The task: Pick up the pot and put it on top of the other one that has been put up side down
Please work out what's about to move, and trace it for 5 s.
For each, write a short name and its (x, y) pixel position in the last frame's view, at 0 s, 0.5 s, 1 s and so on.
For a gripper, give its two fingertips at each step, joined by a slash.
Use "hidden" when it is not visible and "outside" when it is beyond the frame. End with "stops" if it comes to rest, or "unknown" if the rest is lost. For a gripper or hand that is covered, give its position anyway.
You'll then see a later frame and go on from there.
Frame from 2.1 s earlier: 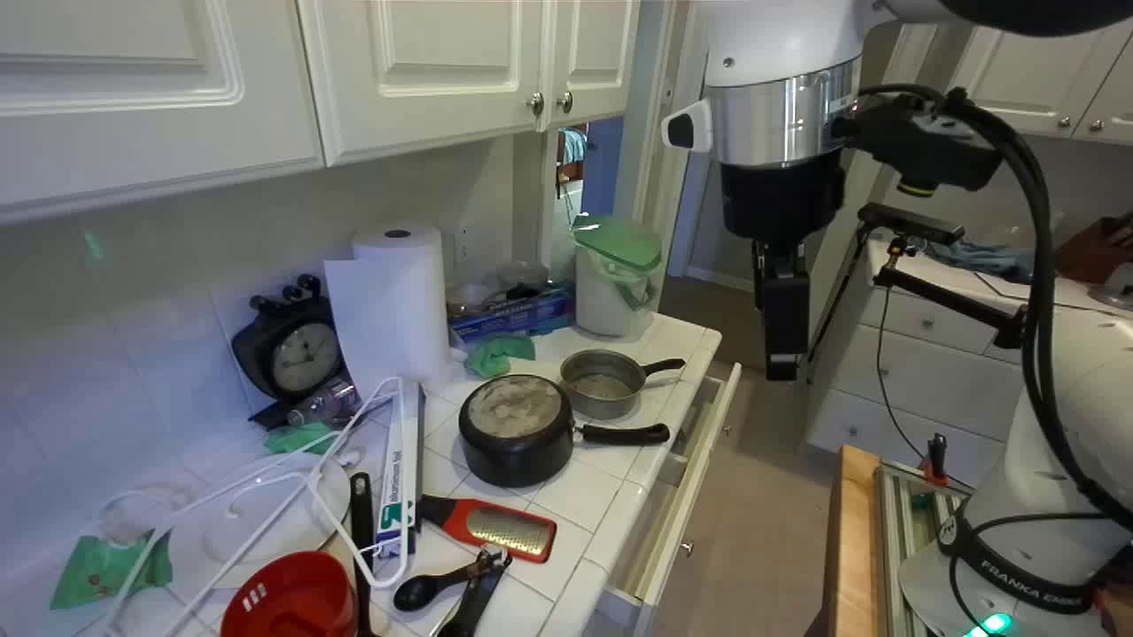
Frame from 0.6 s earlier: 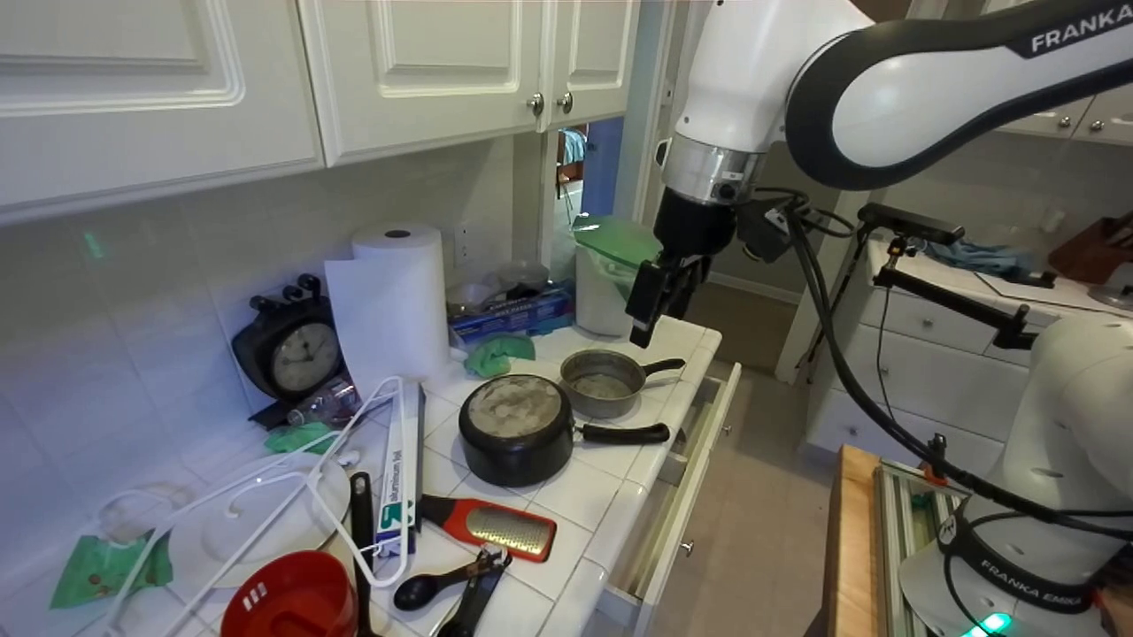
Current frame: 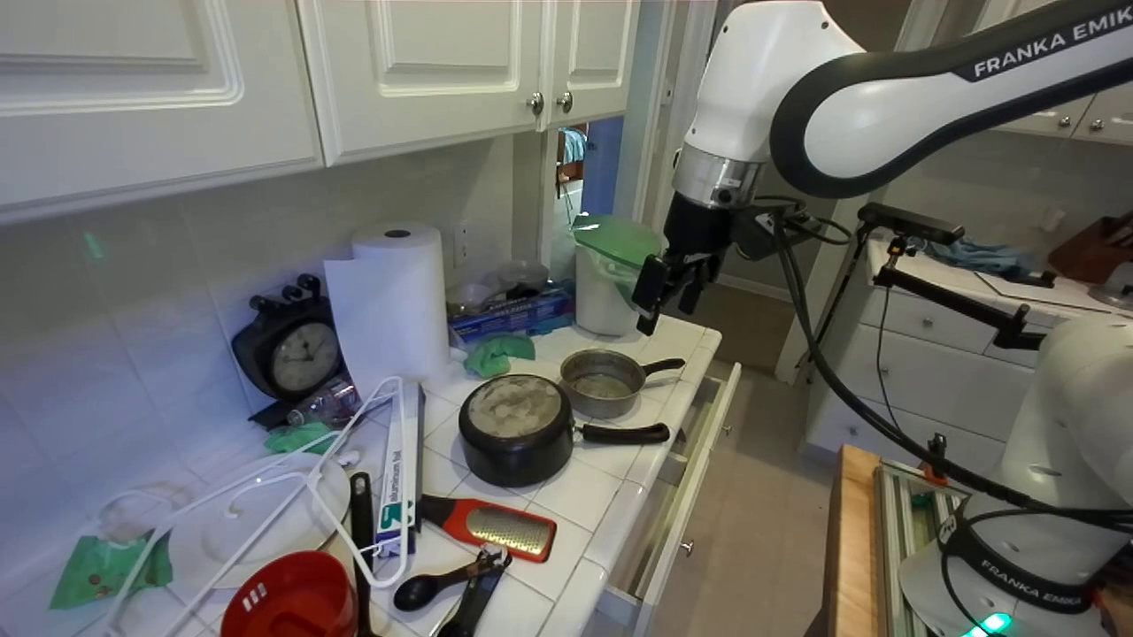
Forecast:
gripper: (683, 310)/(645, 329) (704, 320)/(655, 332) (688, 341)/(641, 350) (680, 347)/(635, 356) (686, 356)/(638, 362) (678, 376)/(632, 379) (662, 383)/(617, 383) (655, 392)/(611, 393) (644, 398)/(622, 398) (632, 393)/(629, 393) (627, 384)/(623, 384)

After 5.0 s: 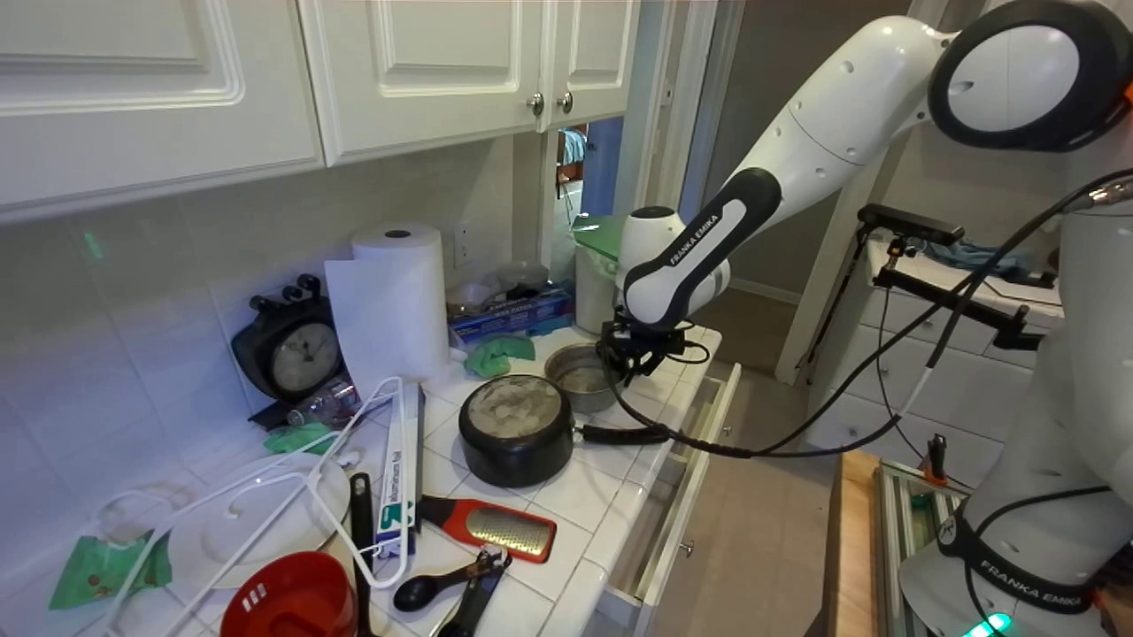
small grey saucepan: (589, 377) (579, 353) (566, 338) (540, 346) (530, 365) (525, 377) (521, 385) stops
gripper: (627, 384)/(623, 384) (615, 364)/(612, 363) (608, 346)/(604, 345) (581, 358)/(577, 357) (571, 375)/(568, 375) (573, 382)/(569, 383) (566, 389)/(563, 389) (563, 389)/(558, 390) (573, 381)/(542, 383) (580, 363)/(529, 367) (586, 349)/(537, 358)

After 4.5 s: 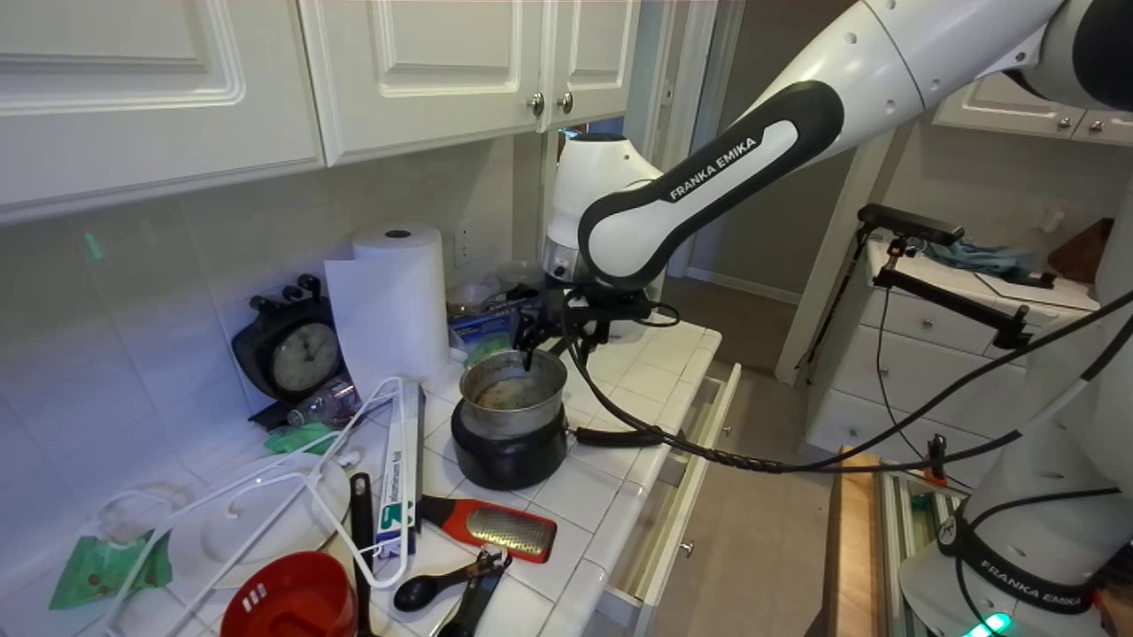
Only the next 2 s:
gripper: (580, 363)/(529, 367) (587, 347)/(538, 357) (597, 325)/(551, 339) (602, 317)/(558, 330) unknown

